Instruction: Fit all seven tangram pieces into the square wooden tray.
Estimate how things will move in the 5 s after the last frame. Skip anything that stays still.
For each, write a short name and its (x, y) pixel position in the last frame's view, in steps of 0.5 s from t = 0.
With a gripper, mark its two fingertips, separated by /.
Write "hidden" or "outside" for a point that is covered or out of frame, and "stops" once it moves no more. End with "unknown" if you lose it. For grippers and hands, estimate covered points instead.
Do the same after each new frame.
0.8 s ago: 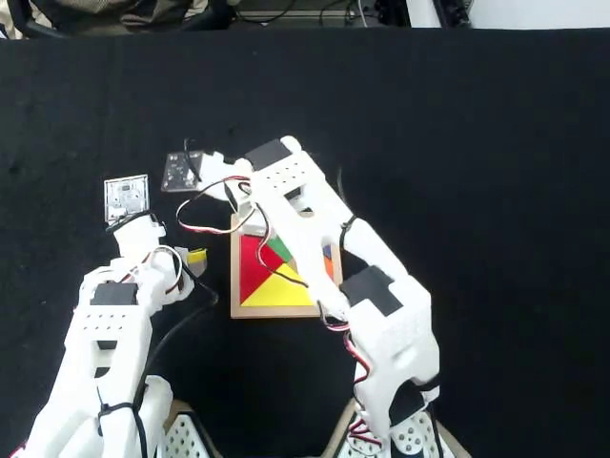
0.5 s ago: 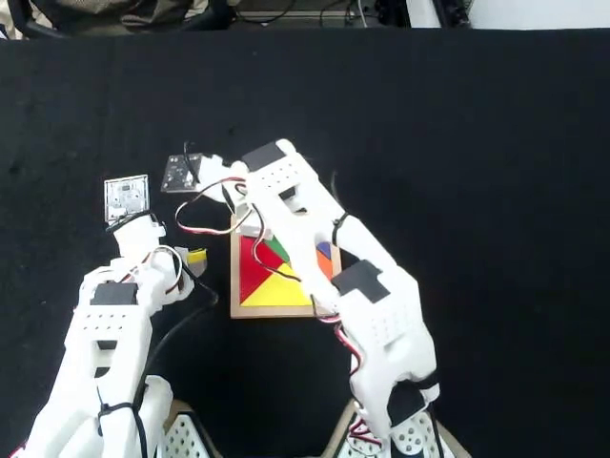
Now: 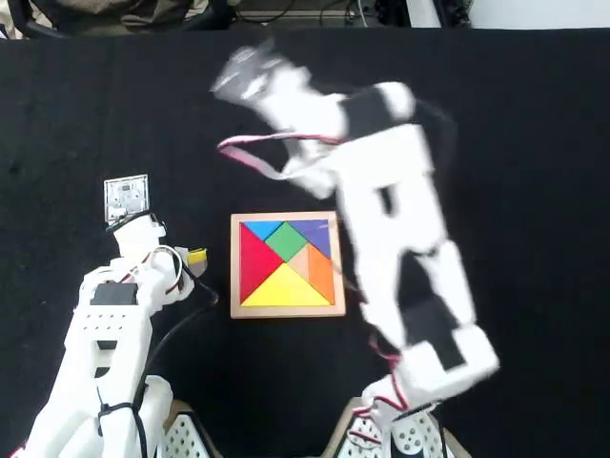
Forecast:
left gripper: (206, 251)/(197, 256) (175, 236)/(164, 239) (126, 205)/(109, 210) (134, 210)/(120, 217) (161, 235)/(152, 242) (173, 252)/(164, 257) (184, 264)/(174, 270) (187, 294)/(177, 299) stops
right gripper: (294, 145)/(301, 139) (377, 177)/(386, 174) (416, 177)/(425, 176) (411, 197)/(419, 196) (409, 208)/(418, 207) (411, 232)/(419, 232) (400, 276)/(407, 276) (404, 303)/(411, 303) (400, 306)/(407, 305) stops

